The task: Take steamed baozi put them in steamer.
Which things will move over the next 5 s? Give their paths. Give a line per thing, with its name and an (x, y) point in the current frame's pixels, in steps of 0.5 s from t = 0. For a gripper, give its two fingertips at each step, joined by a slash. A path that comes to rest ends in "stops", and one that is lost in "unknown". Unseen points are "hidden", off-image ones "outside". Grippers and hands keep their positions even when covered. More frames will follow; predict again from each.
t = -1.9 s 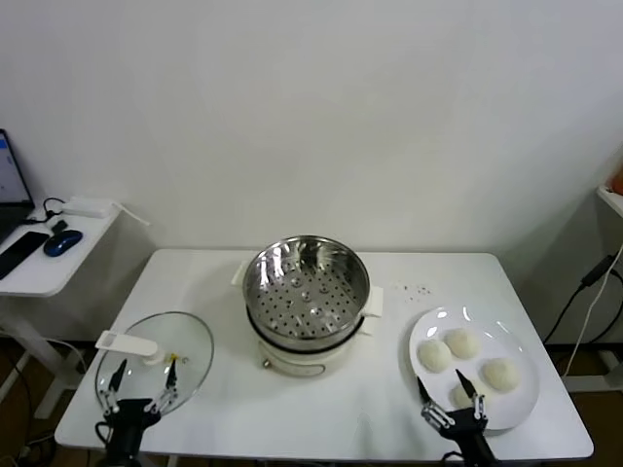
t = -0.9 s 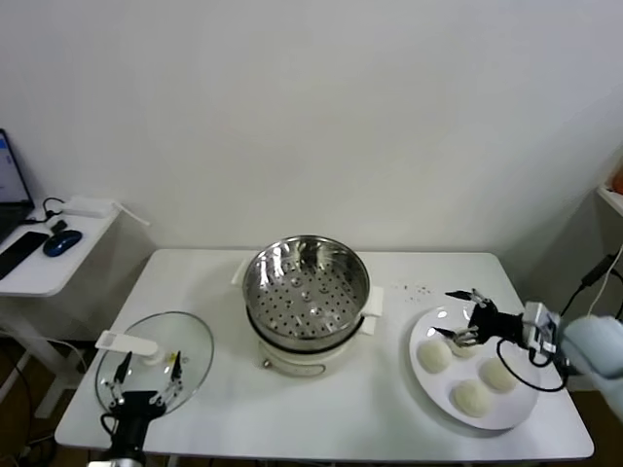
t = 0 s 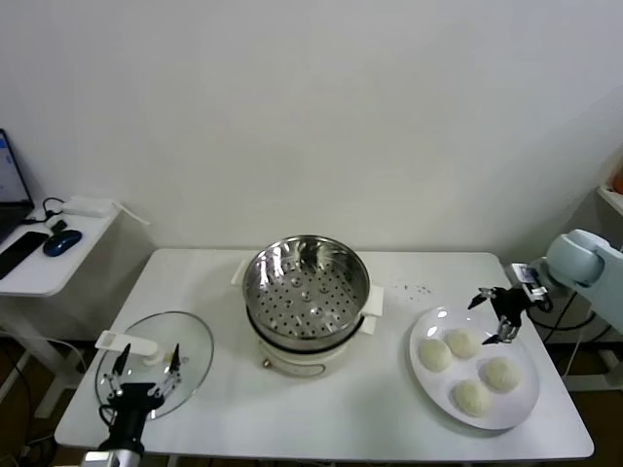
white baozi: (463, 342) (463, 342) (463, 342) (462, 342) (461, 337) (449, 295) (397, 245) (338, 247) (314, 264) (311, 269) (311, 270)
robot's right gripper: (470, 308)/(483, 342) (462, 320)/(477, 353) (459, 325)/(473, 358) (457, 328)/(469, 356) (457, 323)/(469, 349) (438, 277)/(457, 302) (374, 224)/(400, 243) (315, 244)/(344, 253) (299, 262)/(329, 266) (299, 268)/(327, 272) (296, 268)/(329, 273)

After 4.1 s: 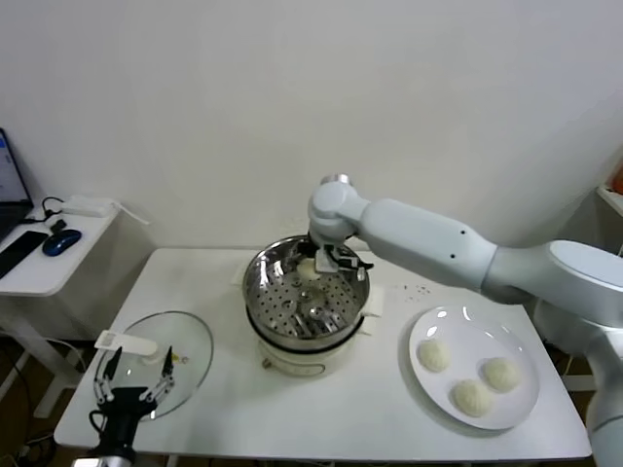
robot's right gripper: (298, 264)/(326, 268) (300, 269)/(328, 273) (296, 268)/(330, 272) (330, 246)/(363, 260) (397, 243)/(413, 276) (435, 289)/(443, 323) (440, 326)/(447, 360) (438, 336)/(445, 370) (432, 339)/(439, 372) stops

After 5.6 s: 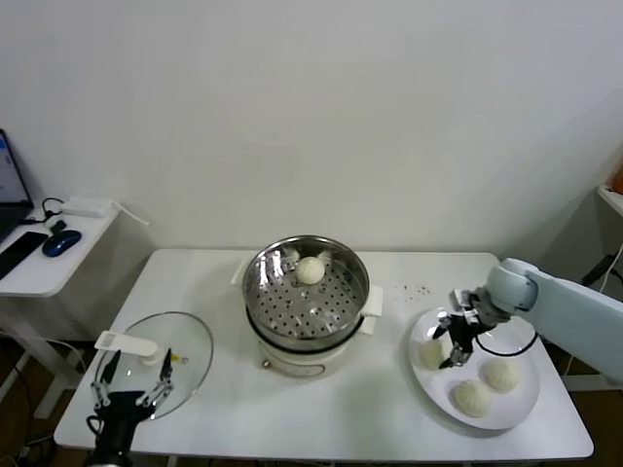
white baozi: (434, 353) (415, 316) (396, 278) (361, 276) (321, 282) (281, 289) (272, 294) stops
robot's left gripper: (118, 348)/(168, 346) (118, 345)/(168, 343) (119, 343)/(168, 342) (121, 339)/(171, 338) (124, 338)/(173, 337) stops
robot's right gripper: (435, 338)/(441, 365) (431, 316)/(439, 344) (396, 262)/(409, 290) (336, 242)/(347, 270) (293, 259)/(300, 285) (275, 274)/(279, 300) (273, 280)/(276, 306) (275, 274)/(280, 305) (307, 256)/(316, 288) (397, 271)/(414, 306) (456, 334)/(477, 373)

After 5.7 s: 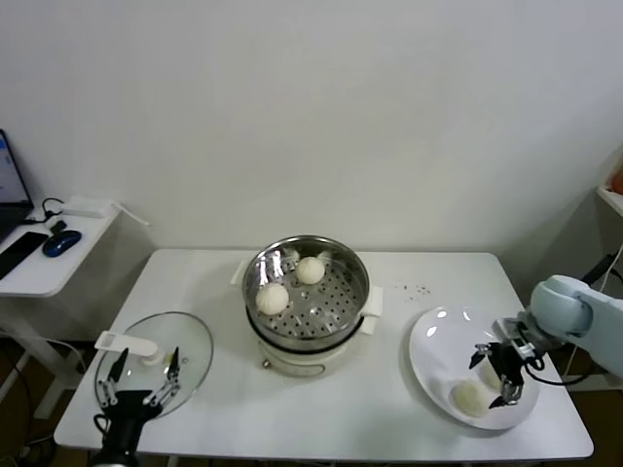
white baozi: (472, 397) (472, 397) (470, 396) (466, 387) (441, 338) (382, 296) (337, 282) (313, 307) (308, 320) stops
robot's right gripper: (471, 367)/(490, 407) (462, 374)/(480, 413) (461, 378)/(477, 413) (458, 374)/(472, 402) (428, 326)/(450, 352) (371, 270)/(400, 284) (316, 279)/(347, 279) (296, 307)/(327, 303) (295, 324)/(326, 318) (294, 327)/(328, 321) (290, 321)/(329, 315)

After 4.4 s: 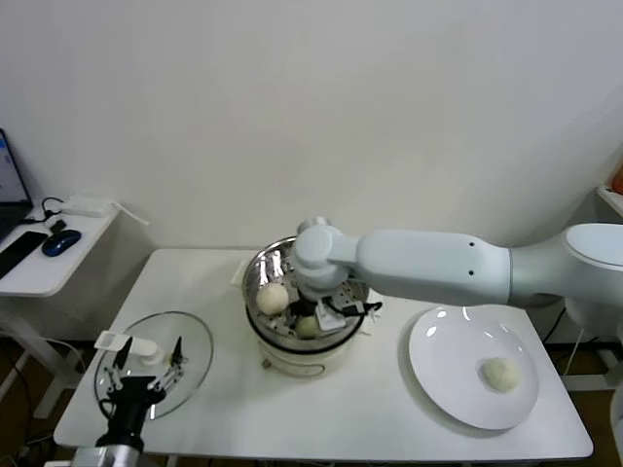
white baozi: (500, 374) (500, 374) (500, 374) (500, 374) (500, 374) (500, 374) (500, 374) (500, 374) (500, 373) (491, 356) (447, 326)
robot's left gripper: (130, 335)/(178, 334) (130, 335)/(178, 335) (129, 334)/(177, 333) (134, 327)/(182, 327) (142, 326)/(189, 326) (144, 329)/(192, 329) (144, 330)/(191, 330) (143, 331)/(190, 330) (143, 331)/(190, 330) (142, 330)/(189, 329) (145, 326)/(192, 326)
robot's right gripper: (295, 326)/(328, 321) (290, 324)/(329, 317) (302, 292)/(343, 295) (365, 255)/(393, 285) (442, 284)/(458, 321) (489, 326)/(502, 364) (502, 348)/(516, 386) (496, 354)/(510, 391) (497, 358)/(508, 388) (492, 351)/(502, 378) (456, 299)/(466, 325)

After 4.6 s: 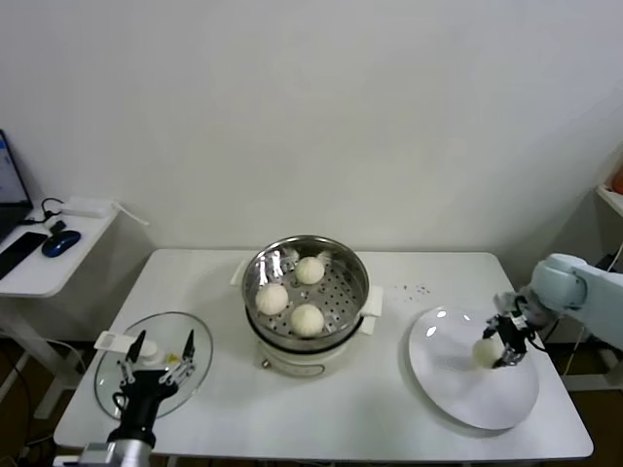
white baozi: (489, 352) (437, 320) (385, 288) (342, 265) (335, 283) (335, 289) (337, 292) stops
robot's left gripper: (142, 329)/(190, 328) (146, 324)/(193, 324) (155, 316)/(202, 317) (154, 314)/(201, 316) (154, 313)/(201, 315) (154, 314)/(202, 316) (154, 315)/(201, 317) (154, 315)/(201, 316) (150, 314)/(198, 315) (145, 313)/(194, 314) (142, 314)/(193, 315)
robot's right gripper: (487, 344)/(497, 371) (447, 287)/(457, 313) (394, 246)/(403, 271) (343, 252)/(351, 276) (336, 270)/(343, 293) (336, 278)/(344, 301) (340, 280)/(347, 303) (335, 273)/(345, 304) (334, 257)/(342, 290) (358, 243)/(357, 281) (358, 230)/(341, 268)

